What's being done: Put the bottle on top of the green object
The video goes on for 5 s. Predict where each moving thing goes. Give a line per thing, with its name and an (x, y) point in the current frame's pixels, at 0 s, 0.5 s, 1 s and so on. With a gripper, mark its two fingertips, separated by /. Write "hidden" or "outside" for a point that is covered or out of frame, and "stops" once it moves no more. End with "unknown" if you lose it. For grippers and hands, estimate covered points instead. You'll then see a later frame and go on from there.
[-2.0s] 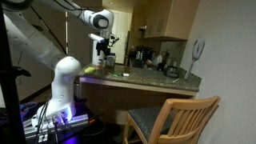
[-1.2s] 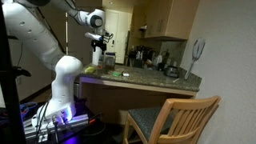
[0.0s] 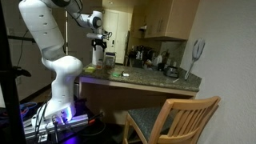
gripper: (104, 52)/(96, 50) (100, 52)/(92, 50) (99, 54)/(92, 51) (100, 62)/(93, 59) (99, 62)/(92, 59) (102, 66)/(95, 64) (103, 63)/(96, 61) (103, 62)/(96, 60) (104, 63)/(97, 60) (104, 63)/(97, 61) (103, 63)/(99, 62)

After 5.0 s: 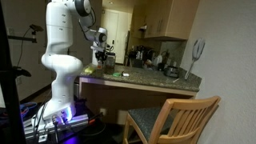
small white bottle with red label: (100, 64) (103, 63) (107, 60) (111, 60) (116, 64) (116, 66) (116, 67) (115, 68) (116, 69) stops
gripper: (103, 63)/(99, 62) (105, 63)/(101, 62) (111, 57)/(107, 56) (113, 58)/(110, 57) (119, 63)/(116, 62) (119, 65)/(116, 64) (118, 66)/(116, 65) (117, 67)/(115, 66) stops

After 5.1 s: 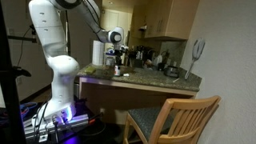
small white bottle with red label: (117, 70) (116, 67) (114, 64) (113, 61) (114, 61) (114, 60) (115, 60) (117, 60) (114, 60) (116, 56) (116, 57)
gripper: (119, 69)/(118, 68) (125, 69)/(124, 68) (121, 55)/(119, 53) (116, 58)/(114, 56) (117, 59)/(115, 57) (117, 59)/(114, 57) (117, 59)/(115, 57) (119, 59)/(117, 58) (116, 59)/(114, 57) (119, 54)/(117, 52) (119, 35)/(116, 34)

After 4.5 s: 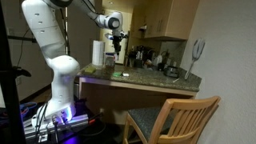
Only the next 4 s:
small white bottle with red label: (116, 56) (116, 57) (116, 57) (115, 59) (114, 65) (116, 67) (117, 69) stops
gripper: (118, 55)/(116, 53) (119, 35)/(117, 34) (119, 46)/(116, 46) (117, 58)/(115, 56) (117, 64)/(115, 63) (118, 66)/(116, 65) (118, 68)/(117, 66) (119, 68)/(118, 66) (125, 60)/(123, 57)

